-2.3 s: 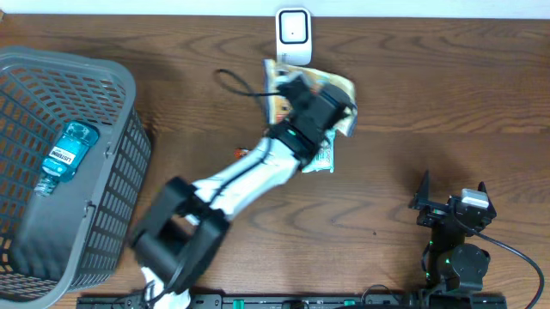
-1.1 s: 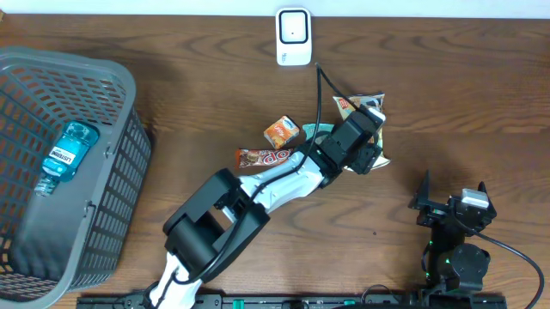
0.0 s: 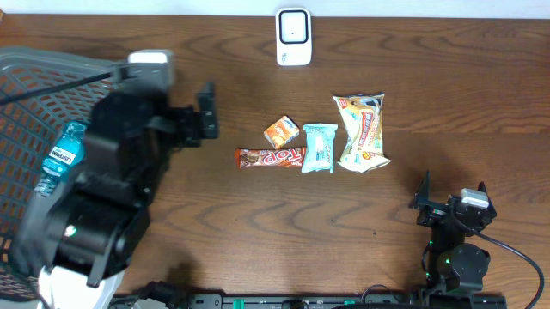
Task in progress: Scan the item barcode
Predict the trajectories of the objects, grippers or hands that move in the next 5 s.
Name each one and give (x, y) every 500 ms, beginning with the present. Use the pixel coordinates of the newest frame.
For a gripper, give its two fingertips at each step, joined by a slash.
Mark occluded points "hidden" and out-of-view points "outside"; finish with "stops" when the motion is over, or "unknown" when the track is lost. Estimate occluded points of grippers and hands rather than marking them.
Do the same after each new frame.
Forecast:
blue mouthwash bottle: (67, 156) (67, 156) (67, 156) (67, 156) (67, 156) (67, 158) (68, 160) hidden (96, 197) (98, 196) (104, 195)
robot's left gripper: (146, 84)/(204, 83) (30, 187)/(37, 130) (55, 185)/(32, 141) (80, 185)/(46, 158) (75, 180)/(38, 156) (77, 183)/(47, 164) (82, 201)/(64, 190) (95, 224)/(81, 213) (92, 220)/(83, 205) (96, 226)/(85, 198) (115, 207)/(110, 175)

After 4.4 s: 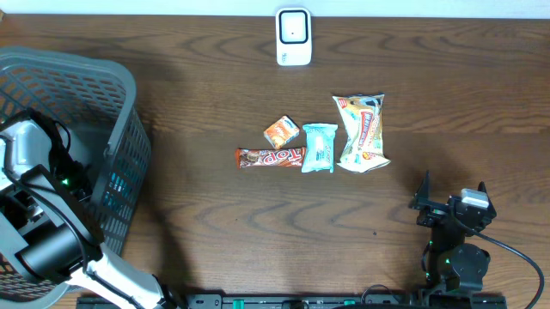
blue mouthwash bottle: (97, 196) (103, 195) (108, 194) (110, 190) (110, 189) (111, 188) (112, 185) (109, 181) (82, 158) (103, 130) (207, 126)
robot's left gripper: (95, 227)/(82, 199) (113, 211)/(107, 179) (111, 211)/(106, 178) (73, 234)/(63, 201) (87, 222)/(78, 186) (128, 193)/(111, 160) (132, 193)/(116, 164) (118, 190)/(109, 168) (79, 180)/(68, 152) (89, 134)/(79, 105) (240, 122)/(254, 98)

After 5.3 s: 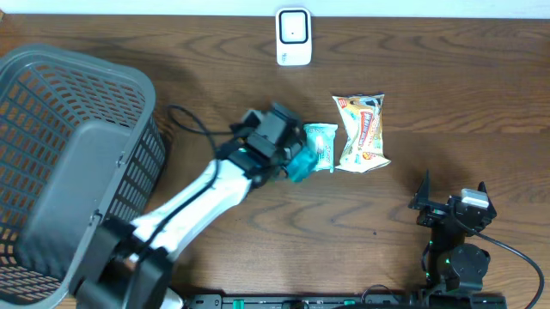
blue mouthwash bottle: (279, 154) (295, 178) (293, 179) (290, 181) stops
gray plastic basket: (78, 175) (78, 175) (78, 175) (78, 175) (78, 175) (78, 175) (78, 175) (77, 175) (63, 166) (60, 161) (60, 160)
robot's left gripper: (278, 156)/(295, 136) (292, 188)/(304, 165) (290, 191)/(302, 168) (287, 195)/(297, 171) (288, 196)/(298, 171) (287, 196)/(298, 168) (264, 186)/(278, 158) (184, 188)/(192, 168) (146, 160)/(153, 142) (154, 148)/(161, 135) (192, 108)/(203, 99)

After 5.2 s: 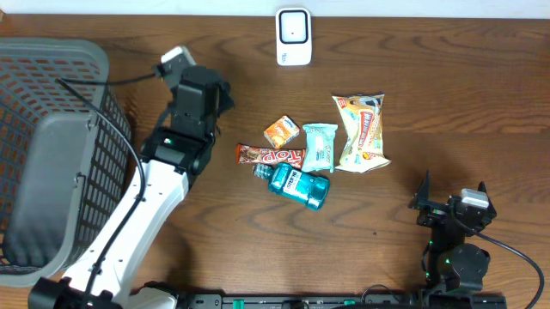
robot's left gripper: (197, 82)/(210, 74) (72, 18)/outside (101, 53)/(133, 51) (51, 105)/(88, 94) (38, 140)/(91, 116) (52, 141)/(98, 117) (88, 187)/(146, 190) (98, 249)/(163, 273) (96, 253)/(162, 277) stops
robot's right gripper: (429, 171)/(479, 182) (429, 171)/(479, 182) (429, 171)/(479, 182) (429, 171)/(479, 182) (429, 171)/(479, 182) (429, 171)/(479, 182) (427, 170)/(477, 181) (401, 170)/(423, 175) (376, 193)/(397, 173) (354, 172)/(384, 152) (276, 162)/(316, 138)

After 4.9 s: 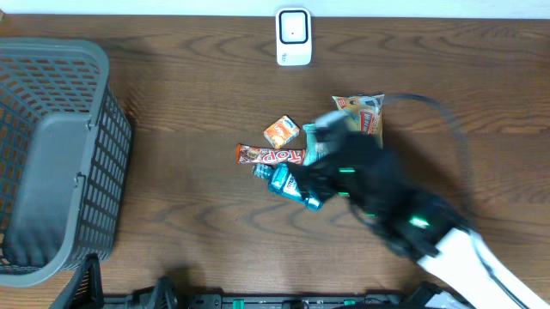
yellow snack bag: (362, 133) (362, 133) (362, 133) (362, 133) (362, 133) (362, 133) (364, 133) (370, 131) (379, 128) stops
blue mouthwash bottle: (291, 185) (292, 182) (293, 180) (293, 179) (294, 177) (297, 173) (302, 166) (313, 154) (327, 138) stops
red chocolate bar: (271, 156) (271, 156) (271, 156) (271, 156) (271, 155) (271, 151) (272, 139) (272, 130) stops
small orange packet: (281, 132) (281, 132) (281, 132) (281, 132) (281, 131) (283, 126) (285, 119) (287, 112) stops
light teal packet: (319, 148) (319, 148) (319, 148) (319, 148) (320, 146) (322, 141) (324, 133) (325, 117) (323, 93) (322, 87) (321, 81)
robot's right gripper: (283, 162)/(326, 138) (283, 183)/(305, 157) (280, 198)/(300, 171) (294, 202)/(314, 175) (296, 202)/(315, 177) (301, 189)/(313, 171) (301, 185)/(314, 165) (312, 170)/(313, 169) (295, 195)/(295, 195) (280, 207)/(295, 186) (293, 156)/(321, 126)

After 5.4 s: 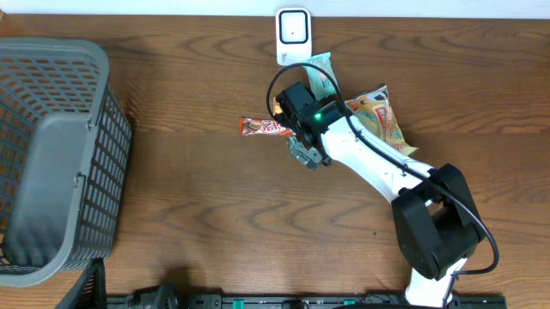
blue mouthwash bottle: (327, 138) (327, 139) (326, 140) (326, 142) (311, 157) stops
small orange packet: (288, 108) (285, 104) (283, 100) (280, 96) stops
robot's left gripper: (100, 257)/(164, 280) (94, 256)/(163, 272) (92, 256)/(163, 269) (92, 256)/(163, 269) (92, 256)/(163, 269) (93, 256)/(163, 269) (94, 255)/(164, 268) (96, 256)/(165, 271) (96, 261)/(165, 278) stops
robot's right gripper: (310, 151)/(334, 119) (324, 145)/(343, 111) (330, 155)/(344, 126) (333, 150)/(342, 134) (312, 171)/(319, 161) (298, 172)/(315, 151) (306, 173)/(331, 147) (320, 169)/(353, 140) (315, 182)/(346, 154) (317, 182)/(340, 161) (324, 177)/(332, 169)

